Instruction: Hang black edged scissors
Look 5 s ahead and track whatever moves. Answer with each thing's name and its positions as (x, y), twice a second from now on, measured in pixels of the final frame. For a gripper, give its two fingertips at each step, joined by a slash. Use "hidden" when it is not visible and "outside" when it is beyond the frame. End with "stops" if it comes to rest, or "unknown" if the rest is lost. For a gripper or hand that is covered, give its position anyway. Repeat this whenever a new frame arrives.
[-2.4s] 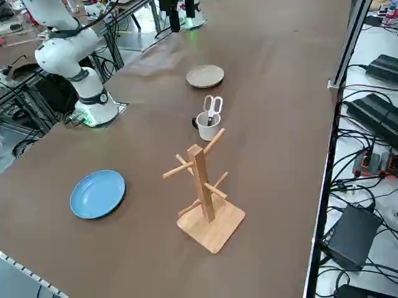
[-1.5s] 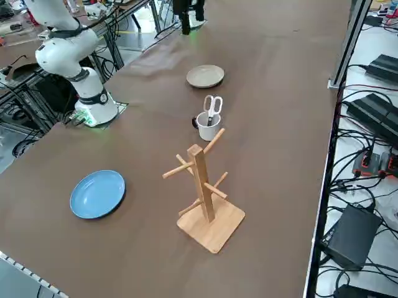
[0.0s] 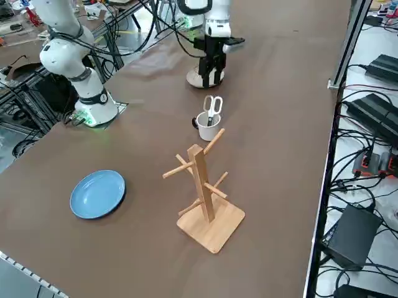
white-handled scissors with black blades: (212, 111) (212, 111) (212, 111) (212, 111) (212, 111) (212, 111) (212, 111) (212, 110) (212, 108) (212, 103) (212, 99)
gripper: (205, 89)/(217, 84) (207, 97)/(218, 93) (209, 100)/(220, 96) (211, 102)/(220, 99) (212, 104)/(219, 102) (214, 105)/(218, 103) (214, 105)/(218, 103) (213, 104)/(216, 103) (215, 102)/(217, 102) (216, 100)/(217, 99) (215, 88)/(217, 88)

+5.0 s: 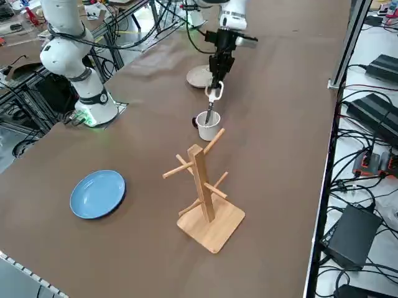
white-handled scissors with black blades: (212, 99) (210, 90) (208, 81) (214, 84) (227, 98) (240, 113) (242, 121) (232, 124) (225, 126) (222, 129) (220, 135)
gripper: (215, 88)/(217, 88) (221, 64)/(223, 63) (212, 59)/(214, 58) (199, 77)/(202, 75) (206, 90)/(208, 86) (232, 108)/(234, 104) (238, 120)/(241, 116) (227, 121)/(230, 117) (217, 127)/(220, 123) (215, 128)/(219, 124) (213, 131)/(216, 127)

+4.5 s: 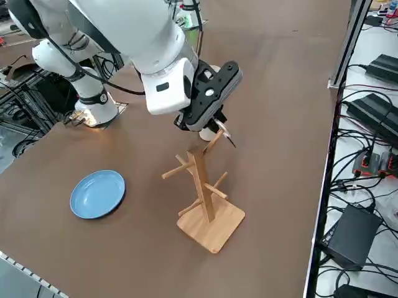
white-handled scissors with black blades: (222, 129) (220, 135) (219, 142) (217, 148) (215, 151) (213, 153) (213, 152) (213, 154) (213, 156) stops
gripper: (215, 128)/(219, 124) (213, 131)/(216, 127) (208, 135)/(215, 127) (200, 142)/(210, 130) (186, 136)/(211, 108) (177, 81)/(201, 58) (179, 48)/(200, 28) (184, 42)/(200, 26) (185, 34)/(199, 21) (179, 32)/(191, 20) (176, 27)/(188, 14)

